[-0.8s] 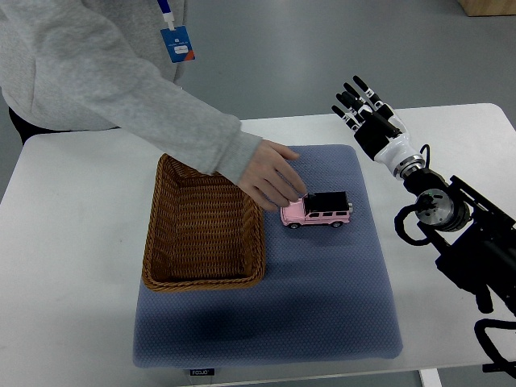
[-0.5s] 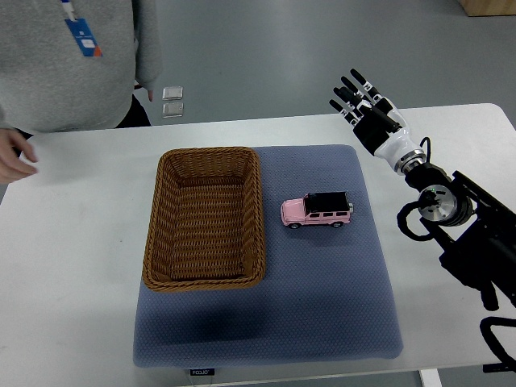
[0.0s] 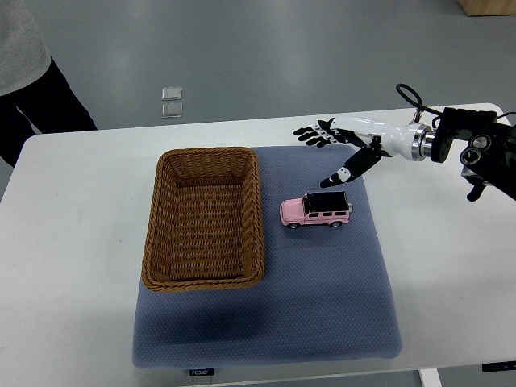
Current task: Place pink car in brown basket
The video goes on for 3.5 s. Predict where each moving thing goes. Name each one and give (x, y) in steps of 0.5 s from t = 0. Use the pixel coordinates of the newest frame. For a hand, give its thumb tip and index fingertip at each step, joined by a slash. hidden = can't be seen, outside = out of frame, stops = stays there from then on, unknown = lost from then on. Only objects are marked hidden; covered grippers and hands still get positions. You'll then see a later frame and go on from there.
pink toy car with black roof: (317, 210) (317, 210) (317, 210) (317, 208) (310, 193) (281, 163) (246, 185) (212, 208)
black and white robot hand: (322, 185)/(294, 133) (319, 211)/(291, 161) (318, 232)/(290, 186) (321, 228)/(298, 194) (312, 207)/(293, 179) (283, 176)/(262, 143) (250, 192)/(228, 147) (217, 209)/(194, 151)

